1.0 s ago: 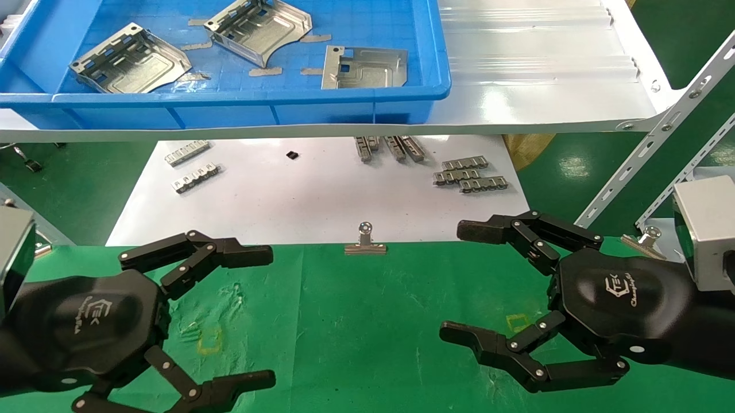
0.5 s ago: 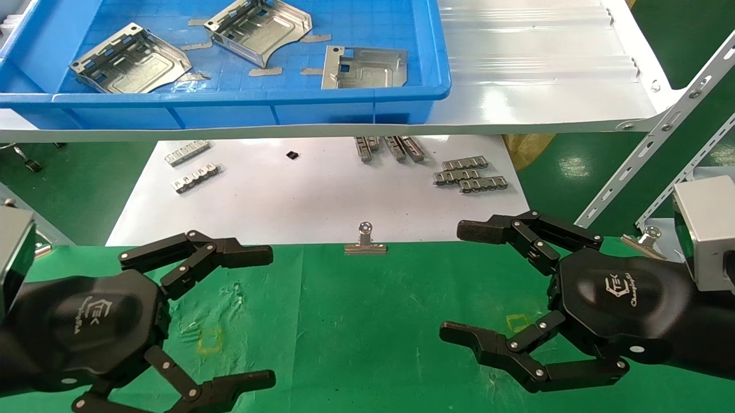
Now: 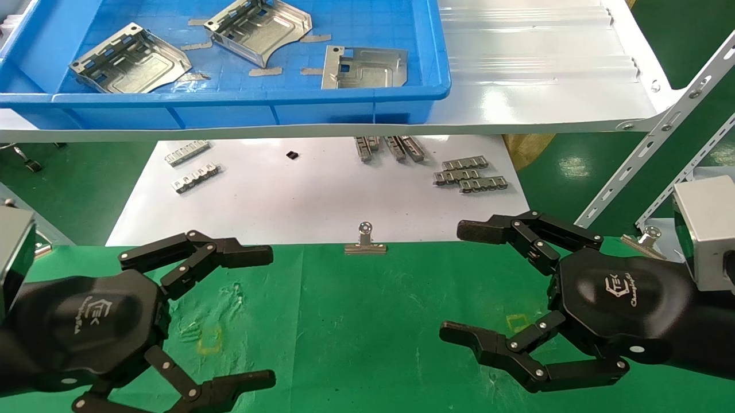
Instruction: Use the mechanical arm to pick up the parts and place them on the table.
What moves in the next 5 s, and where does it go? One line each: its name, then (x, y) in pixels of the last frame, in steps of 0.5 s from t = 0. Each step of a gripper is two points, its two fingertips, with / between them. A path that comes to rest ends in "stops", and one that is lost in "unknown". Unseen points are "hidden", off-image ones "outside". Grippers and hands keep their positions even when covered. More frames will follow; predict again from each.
stamped metal bracket: (260, 28) (260, 28) (260, 28) (260, 28) (260, 28) (260, 28) (260, 28) (260, 28) (260, 28) (256, 22) (269, 3)
robot's left gripper: (271, 363)/(269, 261) (271, 363)/(269, 261) (271, 363)/(269, 261) (271, 363)/(269, 261) (271, 363)/(269, 261) (276, 265)/(264, 179) outside outside (265, 14)/outside (256, 4)/outside outside
robot's right gripper: (449, 327)/(458, 226) (449, 327)/(458, 226) (448, 326)/(457, 226) (442, 316)/(450, 232) (433, 291)/(438, 248) (431, 274)/(433, 262) (432, 271)/(432, 266) (432, 271)/(432, 266) (431, 278)/(434, 259) (435, 300)/(442, 242) (445, 321)/(453, 229)

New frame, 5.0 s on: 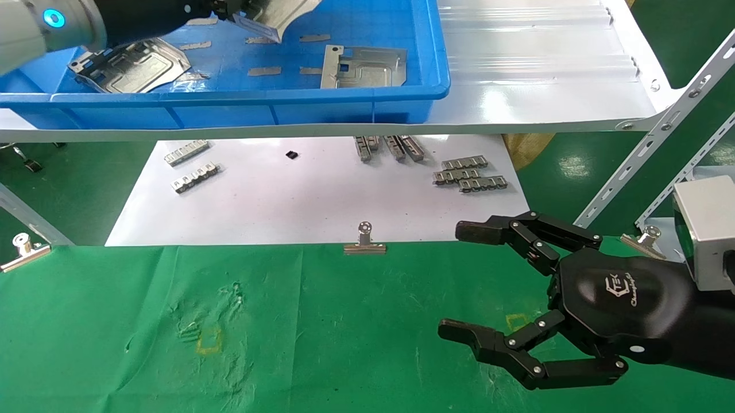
stamped metal bracket: (269, 3) (302, 32) (262, 235) (216, 336) (194, 349) stops
robot's left gripper: outside outside (273, 170)/(271, 159) (225, 308)/(226, 298) (208, 315)/(209, 307) (217, 306)/(218, 293) (222, 303)/(218, 270) (231, 311)/(224, 257) (248, 312)/(240, 248) (261, 319)/(254, 245) (269, 343)/(264, 253)

